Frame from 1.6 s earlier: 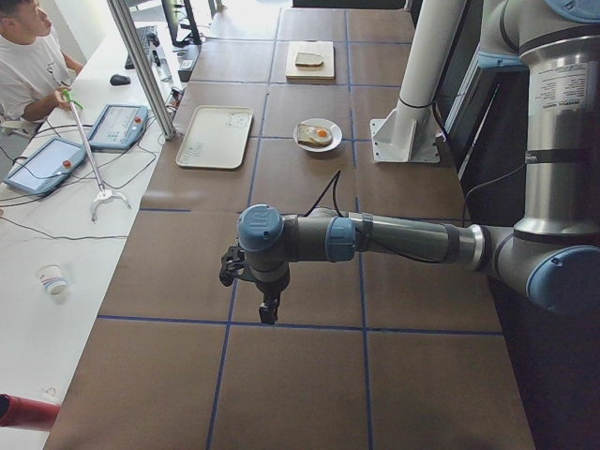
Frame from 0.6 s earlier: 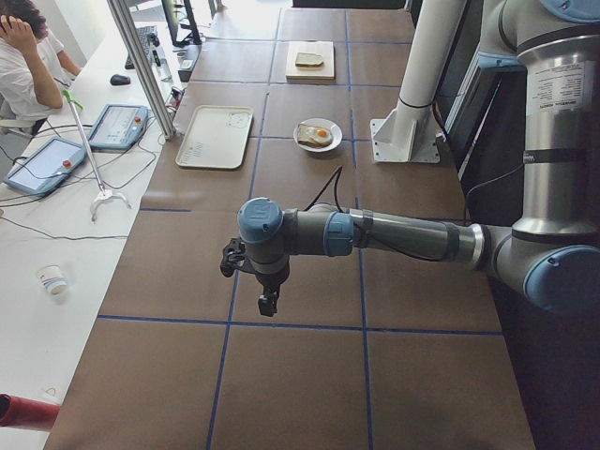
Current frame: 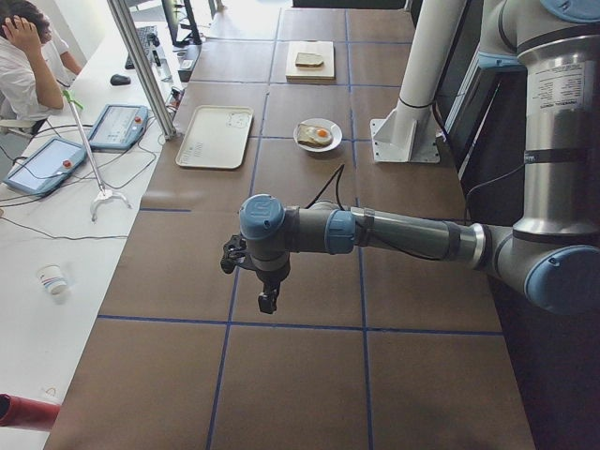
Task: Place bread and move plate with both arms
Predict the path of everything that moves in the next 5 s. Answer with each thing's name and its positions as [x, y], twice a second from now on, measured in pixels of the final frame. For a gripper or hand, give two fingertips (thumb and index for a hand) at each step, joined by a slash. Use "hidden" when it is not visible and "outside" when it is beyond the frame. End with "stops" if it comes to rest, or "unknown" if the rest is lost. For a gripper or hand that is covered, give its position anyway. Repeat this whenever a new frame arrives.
robot's left gripper: [274, 308]/[284, 276] [273, 308]/[284, 276] [272, 302]/[281, 270] [270, 296]/[278, 264] stops
robot's right gripper: [314, 1]/outside [314, 2]/outside [314, 7]/[314, 0] [314, 17]/[312, 12] [314, 27]/[312, 22] [313, 41]/[313, 36] [316, 50]/[316, 46] [313, 57]/[314, 53] [312, 59]/[313, 54] stops

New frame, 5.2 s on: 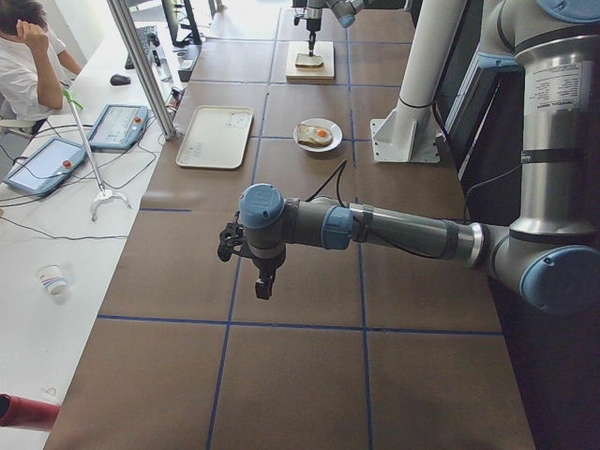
plain bread slice: [309, 60] [309, 62] [309, 64] [306, 68] [311, 89] [316, 109] [317, 120] [317, 127] stops
human hand: [22, 36]/[18, 22] [16, 34]/[13, 20] [11, 33]/[8, 18] [7, 32]/[5, 17] [7, 31]/[4, 16] [6, 30]/[3, 16] [5, 29]/[2, 15] [5, 35]/[1, 28] [8, 34]/[1, 25] stops
robot's right gripper: [312, 58]/[312, 58] [313, 58]/[313, 58] [313, 57]/[313, 57] [307, 59]/[307, 59] [302, 72]/[302, 72] [316, 100]/[316, 100] [323, 112]/[323, 112] [319, 117]/[319, 117] stops

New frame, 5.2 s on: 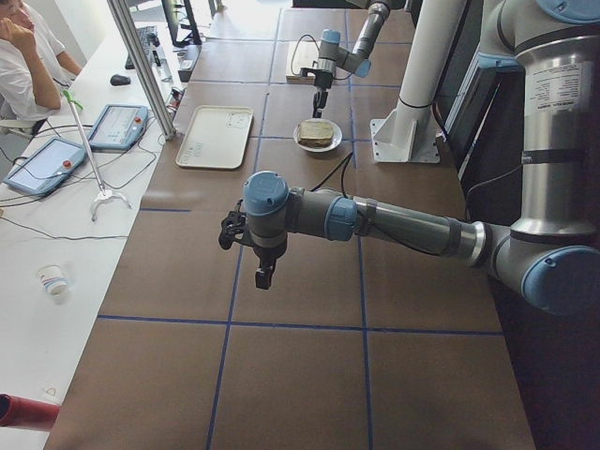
human hand: [9, 31]/[2, 21] [12, 31]/[6, 19] [15, 31]/[11, 18] [17, 31]/[14, 18] [18, 31]/[15, 18] [19, 32]/[17, 19] [21, 32]/[19, 19] [22, 32]/[21, 19] [26, 32]/[25, 18] stops
robot's left gripper: [268, 283]/[277, 252] [282, 238]/[286, 210] [298, 188]/[295, 163] [305, 163]/[299, 142] [314, 155]/[309, 136] [317, 152]/[314, 137] [319, 153]/[317, 140] [322, 154]/[320, 143] [323, 153]/[321, 145] stops
robot's right gripper: [319, 119]/[316, 119] [311, 103]/[308, 103] [307, 76]/[307, 75] [309, 66]/[309, 64] [309, 63]/[309, 62] stops

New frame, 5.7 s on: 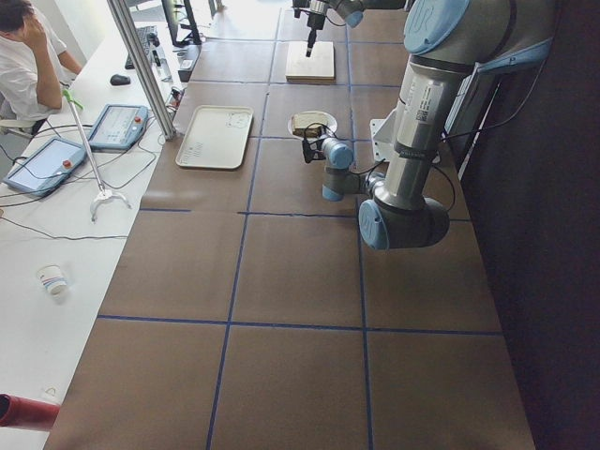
plain bread slice: [310, 121] [271, 114] [234, 119] [222, 124] [220, 127] stops
white round plate: [312, 126] [273, 120] [237, 125] [225, 129] [222, 133] stops
toast with fried egg: [309, 126] [271, 120] [234, 125] [222, 129] [220, 133] stops
human hand: [24, 28]/[24, 14] [27, 29]/[29, 15] [26, 29]/[30, 15] [24, 30]/[27, 15] [21, 30]/[24, 14] [17, 29]/[21, 12] [12, 26]/[19, 6] [10, 26]/[19, 6] [14, 25]/[21, 9] stops
robot's left gripper: [319, 137]/[319, 136] [282, 132]/[281, 131] [244, 135]/[244, 134] [234, 139]/[233, 138] [234, 142]/[233, 141] [240, 151]/[237, 146] [240, 150]/[236, 139] [233, 163]/[226, 147] [211, 183]/[207, 163] [203, 239]/[206, 218] [184, 289]/[194, 267]
robot's right gripper: [309, 58]/[309, 57] [309, 58]/[310, 57] [309, 58]/[310, 57] [309, 58]/[310, 57] [309, 58]/[310, 56] [309, 55]/[309, 54] [308, 54]/[309, 53] [302, 47]/[305, 45] [300, 34]/[301, 28] [305, 24]/[304, 18] [306, 23]/[304, 16]

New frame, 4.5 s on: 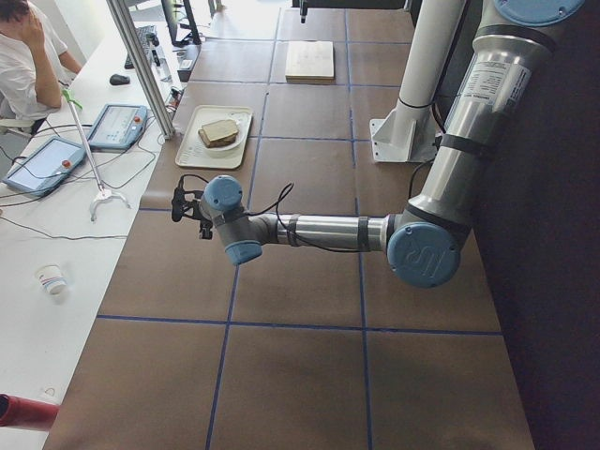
human hand: [19, 26]/[27, 12] [16, 26]/[25, 12] [12, 25]/[21, 11] [14, 26]/[17, 15] [19, 29]/[12, 22] [20, 29]/[12, 22] [20, 30]/[12, 22] [21, 32]/[14, 25] [21, 35]/[16, 29] [24, 35]/[20, 28] [28, 35]/[25, 26]
robot's left gripper: [204, 234]/[206, 212] [184, 285]/[194, 263] [227, 302]/[238, 277] [279, 322]/[288, 290] [289, 308]/[295, 275] [282, 319]/[287, 286] [279, 316]/[284, 283] [276, 308]/[283, 276] [279, 307]/[285, 275] [290, 316]/[295, 283] [291, 316]/[296, 283]
robot's right gripper: [305, 25]/[304, 18] [306, 23]/[304, 16] [308, 17]/[307, 10] [312, 12]/[311, 5] stops

